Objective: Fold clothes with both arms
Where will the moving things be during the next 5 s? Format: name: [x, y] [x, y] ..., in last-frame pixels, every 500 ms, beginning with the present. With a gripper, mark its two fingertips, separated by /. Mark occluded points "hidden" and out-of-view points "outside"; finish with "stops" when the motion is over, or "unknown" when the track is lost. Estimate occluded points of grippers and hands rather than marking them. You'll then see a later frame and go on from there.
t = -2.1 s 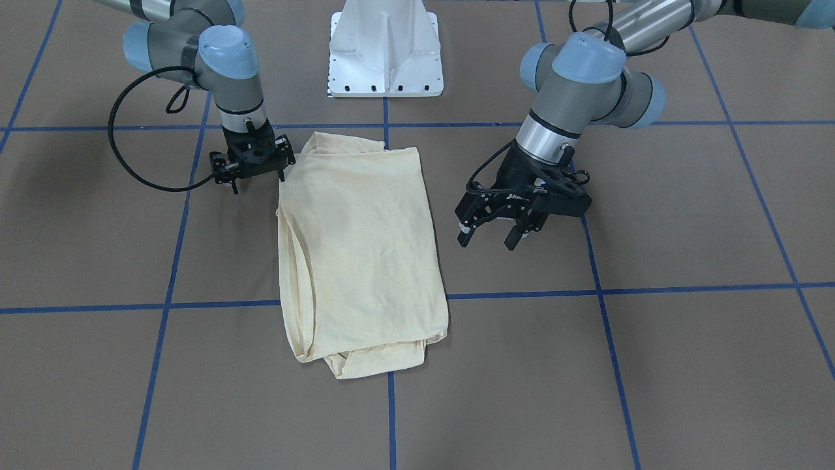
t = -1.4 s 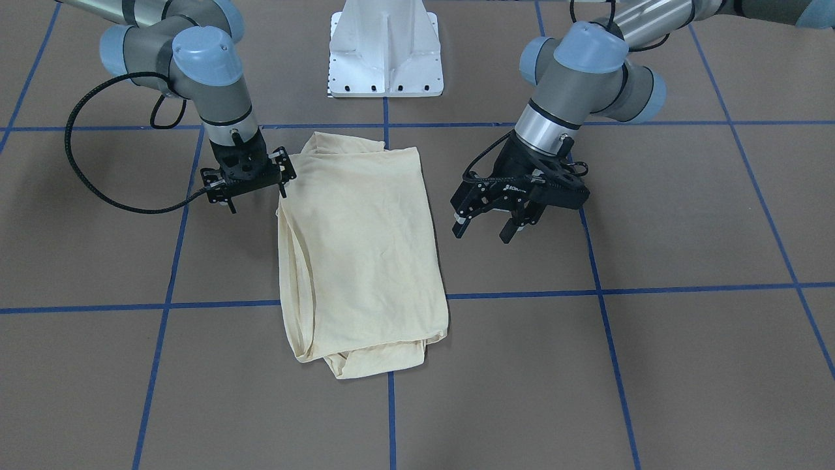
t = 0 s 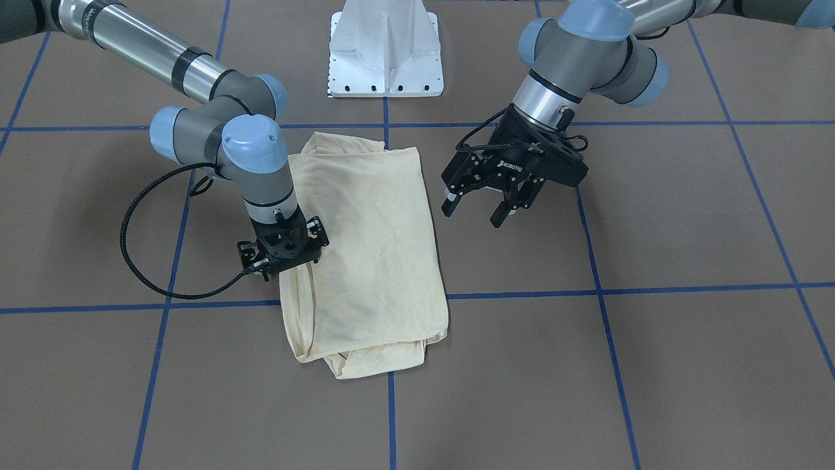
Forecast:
robot's left gripper: [491, 225]/[446, 215] [491, 224]/[445, 213] [491, 224]/[445, 213] [490, 225]/[445, 214] [489, 224]/[444, 213] [453, 195]/[413, 188] [419, 154]/[385, 153] [427, 150]/[392, 155] [425, 143]/[392, 151] [423, 146]/[391, 154] [418, 149]/[389, 157]
robot's right gripper: [313, 261]/[269, 278] [310, 262]/[266, 278] [303, 263]/[258, 280] [284, 271]/[238, 287] [267, 276]/[219, 294] [258, 243]/[206, 260] [255, 203]/[202, 213] [254, 192]/[201, 201] stops

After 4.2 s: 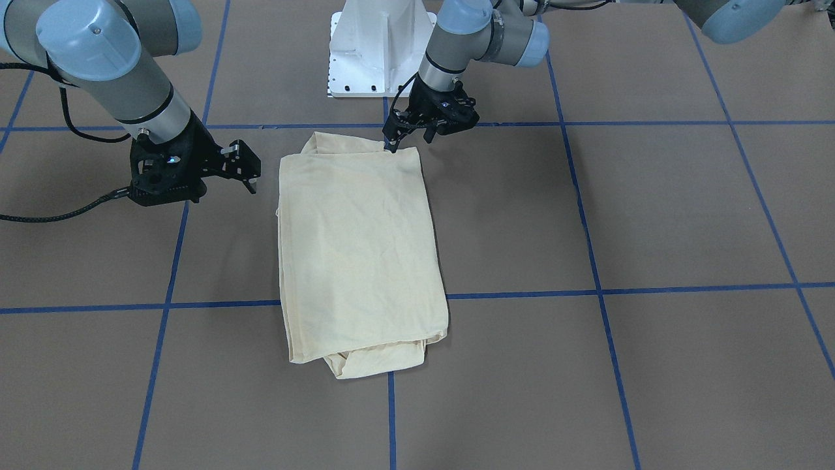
robot's left gripper: [425, 143]/[392, 151] [421, 148]/[390, 156] [417, 149]/[389, 157] [418, 149]/[389, 157] [418, 149]/[389, 157] [417, 148]/[389, 156] [417, 148]/[389, 156] [415, 150]/[391, 156] [406, 151]/[391, 155] stops

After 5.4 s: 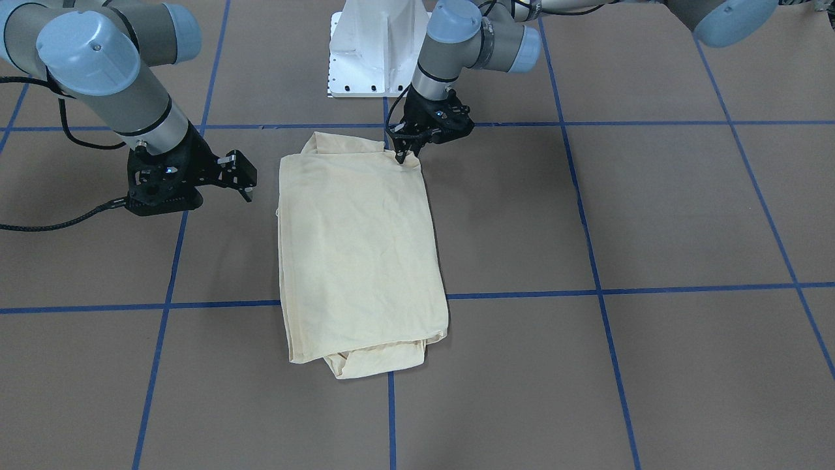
robot's left gripper: [411, 158]/[399, 162] [410, 159]/[401, 162] [407, 158]/[406, 159] [403, 151]/[402, 151] [402, 146]/[402, 146] [400, 143]/[399, 143] stops
robot's right gripper: [249, 198]/[197, 206] [248, 199]/[196, 206] [248, 199]/[196, 206] [261, 192]/[212, 190] [304, 175]/[261, 165] [329, 164]/[291, 150] [327, 168]/[290, 153] [326, 163]/[290, 149] [325, 163]/[291, 149] stops

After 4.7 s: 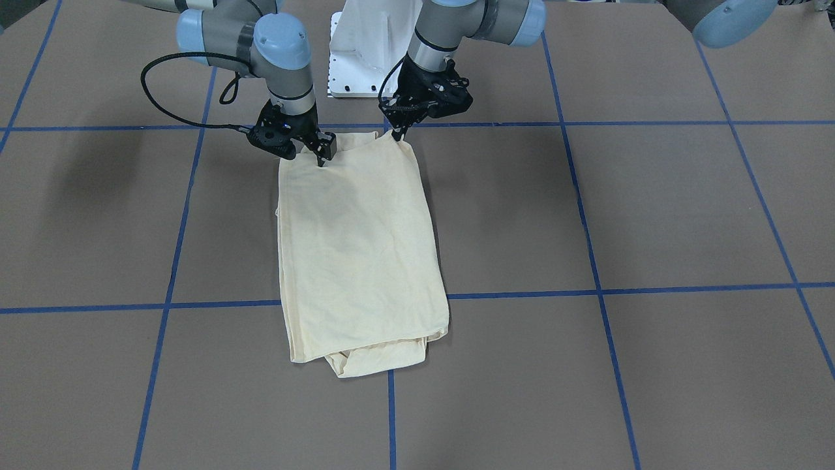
cream cloth garment: [360, 252] [359, 251] [359, 251] [358, 248] [358, 246] [361, 226] [365, 203] [371, 205] [376, 223] [377, 229] [378, 236]
robot's left gripper: [397, 139]/[396, 139] [396, 139]/[396, 139] [396, 138]/[395, 138] [395, 137]/[395, 137] [395, 133]/[394, 133] [392, 102]/[391, 102] [390, 80]/[389, 80] [412, 105]/[411, 105] [431, 153]/[430, 154] [449, 218]/[448, 218] [451, 234]/[451, 234]
robot's right gripper: [321, 163]/[288, 150] [317, 163]/[291, 152] [315, 164]/[295, 156] [304, 163]/[302, 162] [306, 159]/[304, 158] [306, 134]/[304, 133] [309, 113]/[307, 113] [311, 144]/[310, 144] [333, 196]/[331, 196] [340, 251]/[338, 250] [354, 266]/[352, 266]

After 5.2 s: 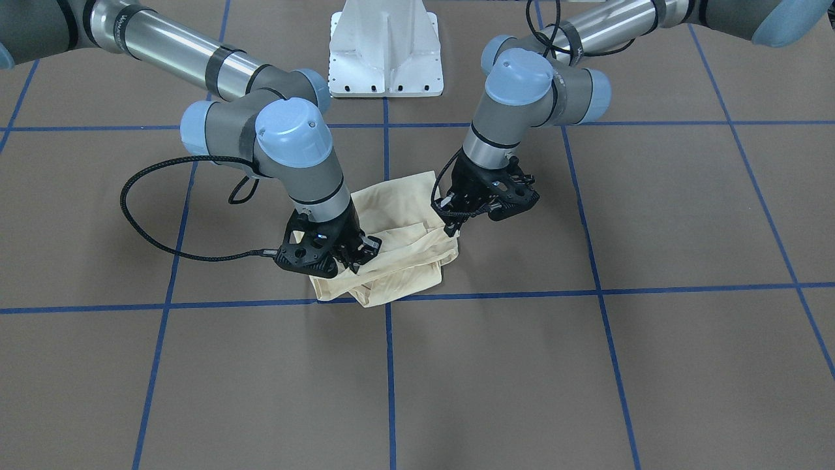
robot's left gripper: [450, 234]/[449, 234] [458, 231]/[446, 235] [496, 219]/[457, 229] [522, 212]/[481, 220] [534, 215]/[493, 224] [539, 218]/[498, 227] [546, 221]/[506, 230] [559, 226]/[519, 236] [567, 230]/[525, 240] stops
robot's right gripper: [355, 269]/[353, 268] [360, 280]/[335, 276] [381, 265]/[334, 259] [396, 223]/[350, 226] [394, 223]/[350, 230] [409, 246]/[365, 255] [431, 291]/[384, 302] [441, 296]/[392, 308] [434, 270]/[387, 280] [422, 260]/[377, 270] [420, 287]/[375, 297]

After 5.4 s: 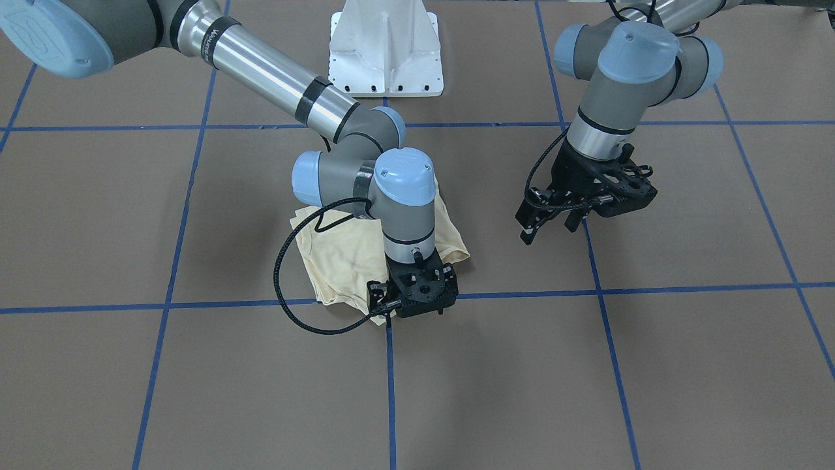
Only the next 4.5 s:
robot's left gripper: [567, 231]/[526, 241] [579, 233]/[537, 242] [642, 236]/[593, 239] [760, 242]/[703, 241] outside/[802, 219] outside outside outside outside outside
robot's right gripper: [437, 311]/[390, 323] [443, 314]/[391, 326] [353, 300]/[293, 310] [188, 293]/[120, 307] [40, 247]/outside outside outside outside outside outside

